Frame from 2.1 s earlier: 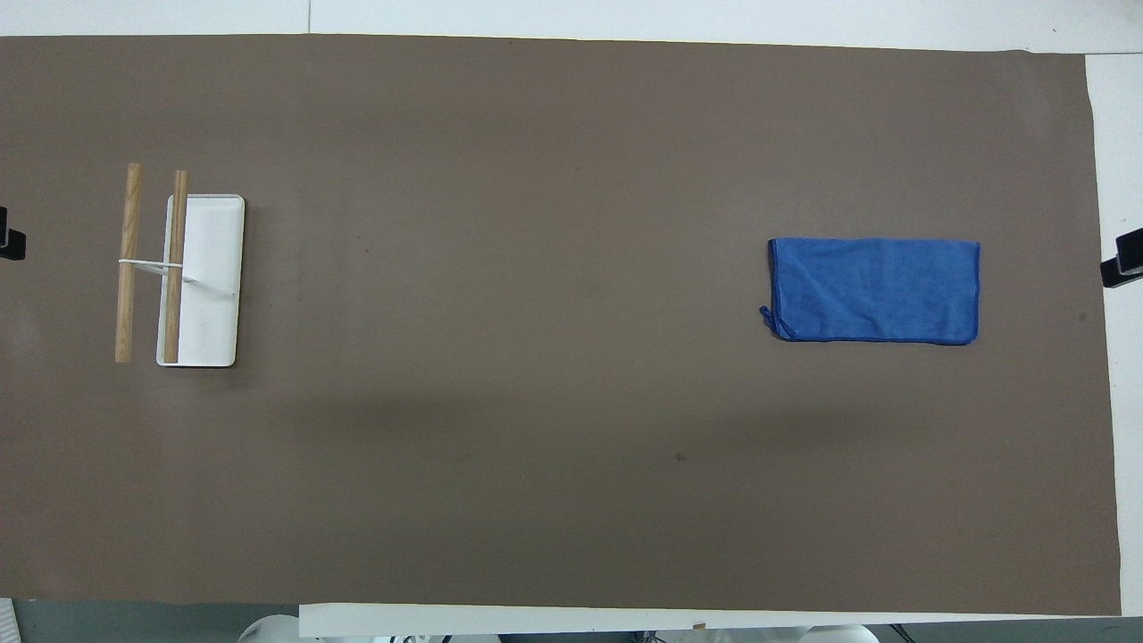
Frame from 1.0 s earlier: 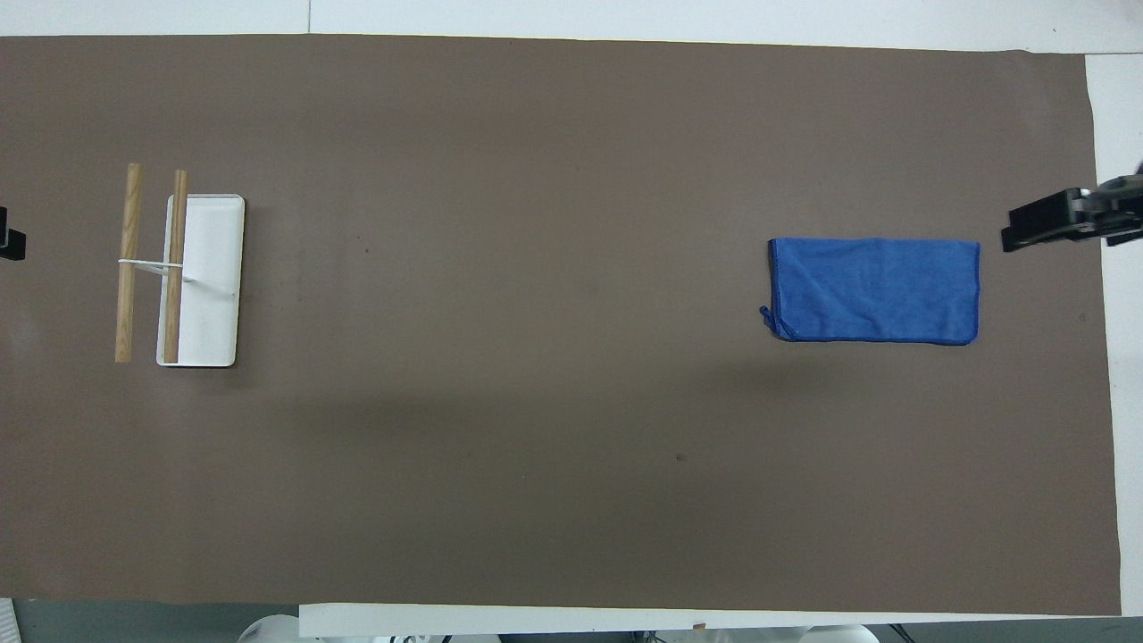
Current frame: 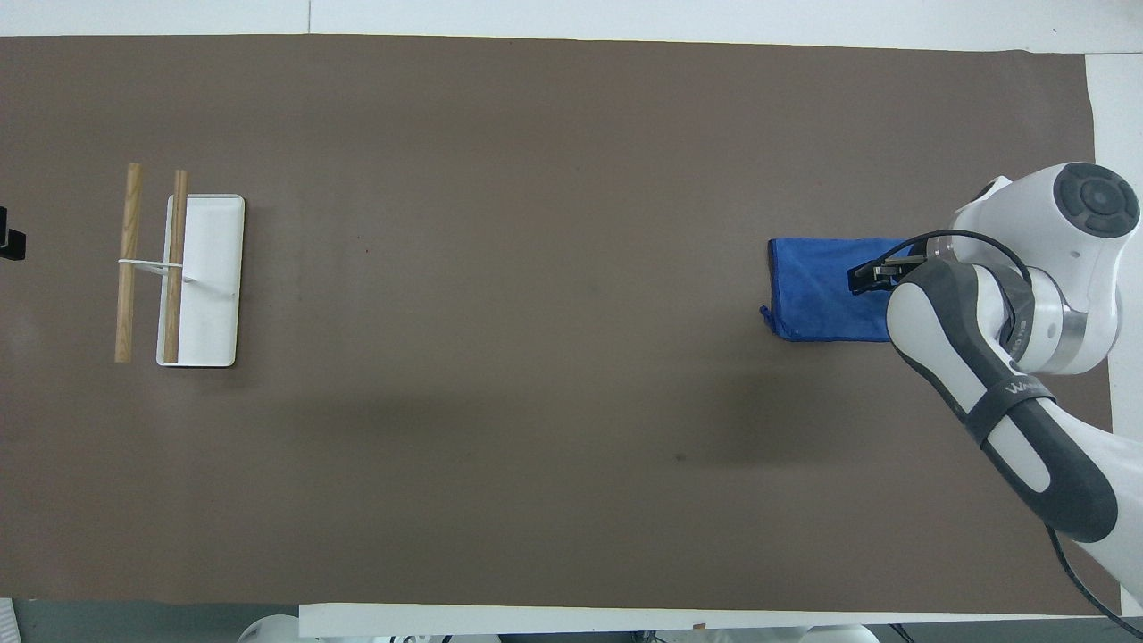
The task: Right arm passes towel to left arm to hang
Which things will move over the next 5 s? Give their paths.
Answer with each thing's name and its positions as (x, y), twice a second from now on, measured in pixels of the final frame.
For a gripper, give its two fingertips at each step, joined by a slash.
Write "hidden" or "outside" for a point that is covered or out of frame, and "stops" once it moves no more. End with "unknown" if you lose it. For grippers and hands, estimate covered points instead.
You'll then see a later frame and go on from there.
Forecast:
blue towel: (873, 291) (873, 291) (873, 291) (866, 288) (799, 259) (661, 242) (505, 244) (454, 252) (449, 255) stops
robot's left gripper: (8, 246)/outside (8, 246)/outside (7, 248)/outside outside outside (127, 203)/(46, 260) (314, 197)/(260, 261) (371, 192)/(331, 246) (420, 226)/(381, 275) (409, 222)/(379, 263) (408, 228)/(385, 259)
robot's right gripper: (924, 285)/(861, 287) (911, 290)/(855, 293) (903, 297)/(856, 301) (881, 297)/(877, 298) (838, 256)/(834, 256) (670, 237)/(668, 233) (516, 223)/(515, 218) (483, 241)/(482, 236) (479, 242)/(478, 236) (480, 245)/(479, 239) (473, 251)/(471, 245)

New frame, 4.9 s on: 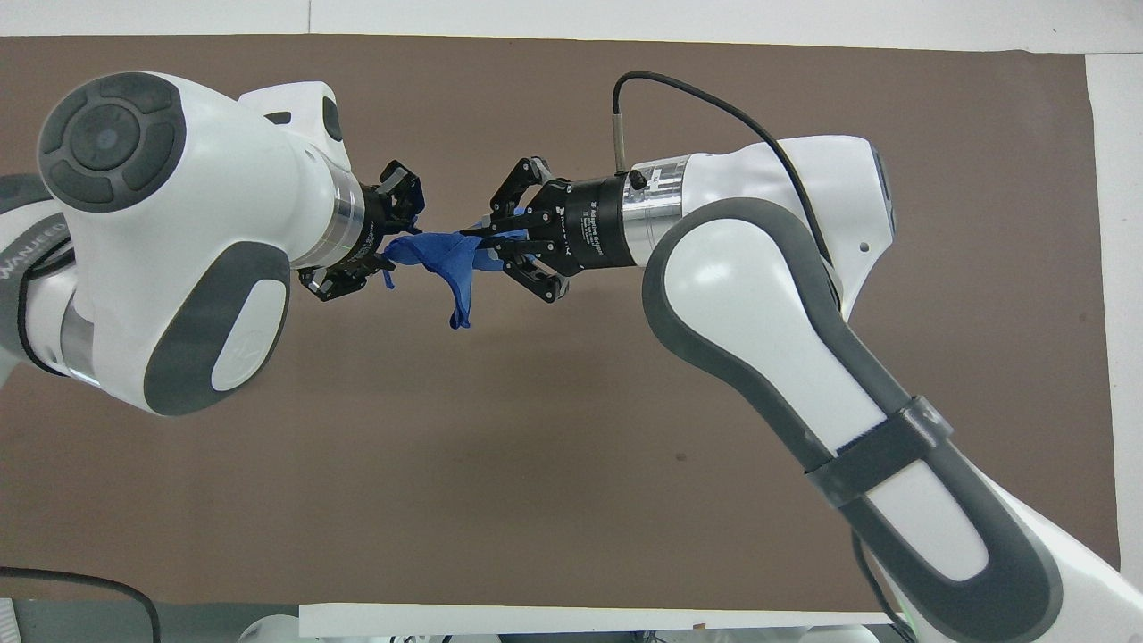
blue towel: (446, 261) (442, 268) (427, 263) (437, 259) (358, 248) (212, 231) (126, 223) (114, 231) (139, 241) (131, 233) (135, 230)
robot's left gripper: (408, 227)/(384, 260) (397, 240)/(392, 247) (391, 239)/(389, 241) (390, 237)/(388, 239) (319, 233)/(318, 235) (108, 201)/(106, 203) outside outside (46, 247)/(44, 250) (24, 210)/(23, 212) (34, 204)/(33, 206)
robot's right gripper: (476, 249)/(475, 244) (468, 254)/(467, 249) (475, 268)/(466, 237) (592, 270)/(537, 218) (803, 231)/(726, 220) (1021, 234)/(922, 235) outside/(1053, 267) (1132, 270)/(1023, 268) outside/(1039, 269) (1141, 273)/(1033, 270) (1133, 277)/(1026, 279)

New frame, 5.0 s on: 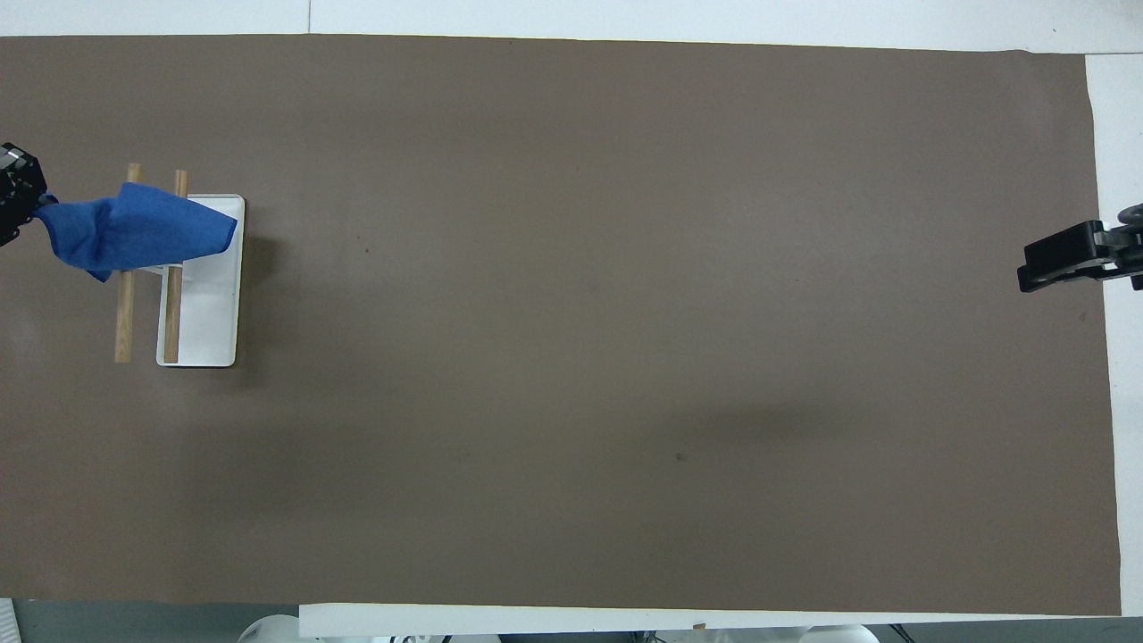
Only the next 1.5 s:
blue towel: (136, 230) (146, 228) (157, 232) (161, 234)
robot's left gripper: (36, 203)/(35, 206) (55, 200)/(53, 203) (48, 182)/(14, 231) (9, 196)/outside
robot's right gripper: (1133, 277)/(1027, 280) outside/(1060, 293) outside/(1092, 300) outside/(1089, 299)

